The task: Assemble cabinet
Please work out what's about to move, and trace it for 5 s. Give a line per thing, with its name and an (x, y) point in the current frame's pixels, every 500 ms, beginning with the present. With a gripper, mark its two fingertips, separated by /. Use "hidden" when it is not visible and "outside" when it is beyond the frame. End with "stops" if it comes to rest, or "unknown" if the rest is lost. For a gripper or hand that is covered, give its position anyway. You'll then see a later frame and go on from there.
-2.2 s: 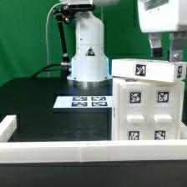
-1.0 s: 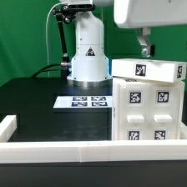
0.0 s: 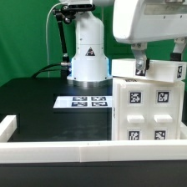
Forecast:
white cabinet top block: (149, 70) (150, 70) (152, 70) (155, 71) (157, 71) (159, 71) (161, 72) (161, 70) (152, 73) stops
white cabinet body with doors: (148, 113) (148, 113) (149, 113) (153, 113) (157, 113) (157, 113) (157, 113) (158, 113) (151, 114) stops
gripper: (146, 69)/(173, 63) (146, 70)/(166, 66) (142, 69)/(169, 67) (141, 68)/(174, 68) (141, 67)/(172, 69) (142, 67)/(166, 69) (149, 66)/(154, 69) (156, 64)/(152, 68) (158, 64)/(155, 69) (160, 55)/(160, 57) (153, 56)/(171, 59)

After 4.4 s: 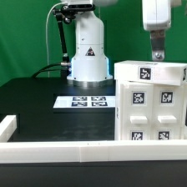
gripper: (159, 57)/(159, 60) (155, 56)/(166, 59) (146, 57)/(183, 57) (137, 58)/(185, 56) (142, 59)/(185, 56) (148, 60)/(175, 58) (148, 64)/(169, 62) (145, 69)/(168, 66) (145, 68)/(163, 67) (141, 68)/(165, 67) (141, 66)/(174, 68)

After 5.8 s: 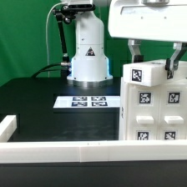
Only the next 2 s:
gripper: (141, 65)/(167, 69) (145, 65)/(157, 70) (149, 65)/(150, 70) (151, 64)/(152, 72) (151, 64)/(152, 72)

